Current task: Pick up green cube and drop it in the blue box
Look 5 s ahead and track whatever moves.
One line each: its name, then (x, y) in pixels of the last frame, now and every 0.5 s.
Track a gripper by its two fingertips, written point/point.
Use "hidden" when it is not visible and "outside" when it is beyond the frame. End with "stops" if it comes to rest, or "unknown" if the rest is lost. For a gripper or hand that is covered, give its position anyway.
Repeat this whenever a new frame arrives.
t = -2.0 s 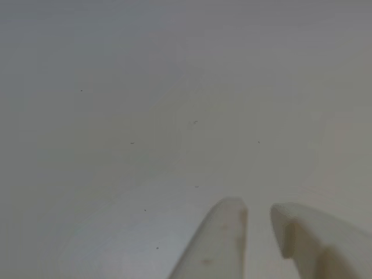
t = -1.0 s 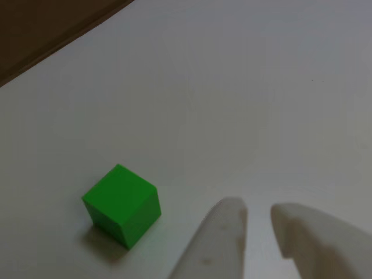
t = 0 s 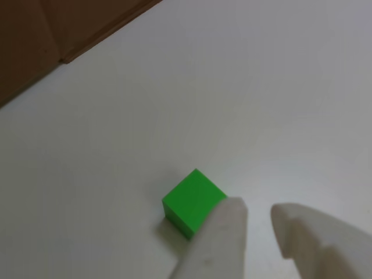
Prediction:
green cube: (197, 205) (197, 235) (197, 266) (220, 254) (260, 215) (284, 192) (284, 192) (284, 192) (288, 150) (264, 153) (299, 172)
white robot gripper: (236, 200)/(277, 206) (236, 200)/(277, 206) (236, 200)/(277, 206) (236, 200)/(280, 206) (236, 200)/(284, 205) (236, 200)/(292, 204) (236, 200)/(305, 203) (236, 200)/(371, 206) stops

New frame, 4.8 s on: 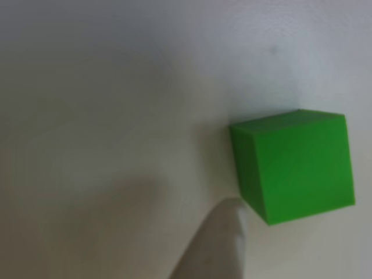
green cube: (291, 164) (310, 182) (329, 200) (325, 236) (347, 224) (353, 219) (353, 219) (330, 218) (315, 217) stops
white robot gripper: (236, 200)/(371, 209) (236, 200)/(371, 209) (236, 200)/(371, 209) (236, 200)/(371, 209) (236, 200)/(371, 209) (236, 200)/(371, 209) (236, 200)/(371, 208) (235, 200)/(368, 205) (235, 200)/(365, 203) stops

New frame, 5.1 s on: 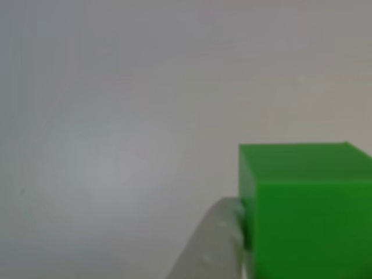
green cube: (315, 217) (315, 217) (315, 217) (315, 217) (315, 217) (315, 217) (315, 217) (234, 200) (186, 190) (193, 162) (214, 95)
white robot gripper: (235, 200)/(365, 203) (235, 200)/(365, 203) (235, 200)/(365, 203) (235, 200)/(365, 203) (235, 200)/(365, 203) (235, 200)/(365, 203) (235, 200)/(365, 203) (236, 200)/(369, 205) (236, 200)/(371, 206) (236, 200)/(358, 206) (236, 200)/(325, 206)

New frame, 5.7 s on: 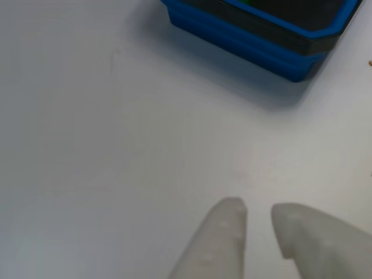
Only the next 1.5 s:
green cube: (242, 1) (287, 21) hidden hidden

